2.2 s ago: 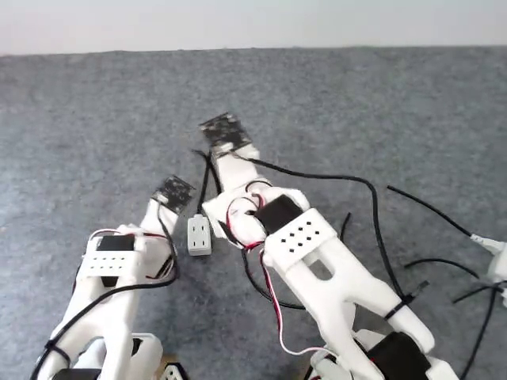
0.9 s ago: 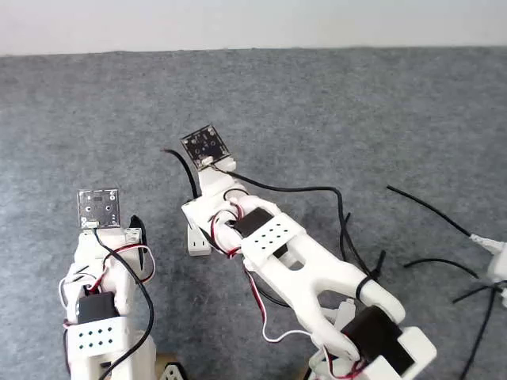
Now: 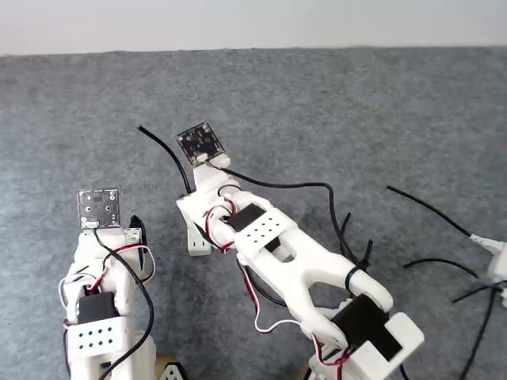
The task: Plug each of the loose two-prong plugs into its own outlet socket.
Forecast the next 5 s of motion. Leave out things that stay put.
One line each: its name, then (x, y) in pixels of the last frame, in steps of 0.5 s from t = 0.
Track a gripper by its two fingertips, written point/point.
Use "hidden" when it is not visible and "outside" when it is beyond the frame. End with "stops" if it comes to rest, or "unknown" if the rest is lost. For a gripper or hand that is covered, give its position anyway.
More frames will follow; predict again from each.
two-prong plug with black cord: (188, 185) (185, 180) (188, 180) (181, 200) (182, 217) (186, 227) (191, 215) (194, 208) (195, 205) (192, 207) (190, 209)
left gripper: (135, 215)/(120, 219) (135, 215)/(120, 219) (137, 224)/(122, 224) (149, 226)/(137, 224) (156, 220)/(147, 218) (154, 220)/(146, 219) (115, 212)/(105, 218) (99, 209)/(88, 217) stops
right gripper: (187, 206)/(200, 199) (182, 199)/(195, 192) (189, 199)/(201, 192) (184, 218)/(196, 210) (180, 228)/(193, 219) (184, 228)/(195, 220) (191, 227)/(201, 218) (195, 224)/(205, 215) (196, 221)/(206, 212) (194, 223)/(204, 214) (192, 225)/(202, 216)

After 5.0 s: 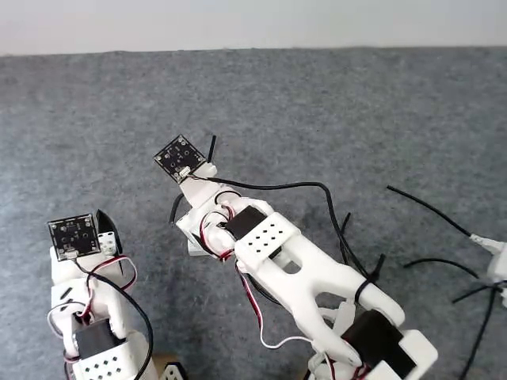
white outlet socket with black cord: (200, 230) (200, 230) (200, 230) (201, 231) (201, 232) (205, 232) (204, 233) (200, 231) (240, 214) (371, 205) hidden
two-prong plug with black cord: (190, 209) (193, 207) (191, 210) (190, 212) (189, 215) (190, 211) (182, 210) (175, 211) (219, 180) (365, 164) hidden
left gripper: (99, 209)/(88, 217) (99, 209)/(88, 217) (99, 209)/(88, 217) (100, 210)/(88, 217) (100, 210)/(88, 217) (106, 209)/(90, 217) (125, 210)/(92, 216) (130, 209)/(95, 216) stops
right gripper: (192, 225)/(202, 216) (194, 223)/(204, 215) (193, 226)/(204, 217) (192, 228)/(203, 219) (192, 230)/(202, 222) (195, 231)/(205, 222) (190, 233)/(200, 224) (188, 231)/(198, 222) (230, 205)/(242, 199) (366, 190)/(379, 190) (449, 263)/(455, 272)

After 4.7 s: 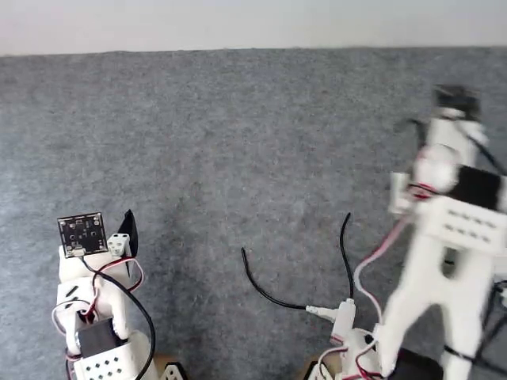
white outlet socket with black cord: (424, 202) hidden hidden hidden hidden hidden hidden hidden (466, 332) stops
two-prong plug with black cord: (424, 157) hidden hidden hidden hidden hidden hidden hidden (469, 359) stops
left gripper: (130, 209)/(95, 216) (131, 211)/(96, 216) (132, 211)/(96, 216) (132, 211)/(96, 216) (133, 213)/(95, 216) (136, 216)/(94, 216) (140, 220)/(92, 217) (144, 223)/(93, 217) (157, 231)/(103, 219) (170, 246)/(114, 223) (174, 253)/(115, 229)
right gripper: (421, 184)/(434, 187) (468, 316)/(468, 329) (478, 342)/(475, 361) (484, 339)/(479, 369) (489, 329)/(488, 362) (481, 305)/(491, 337) (472, 281)/(494, 313) (446, 261)/(478, 287) (426, 253)/(455, 272) (394, 245)/(417, 256) (375, 242)/(391, 247)

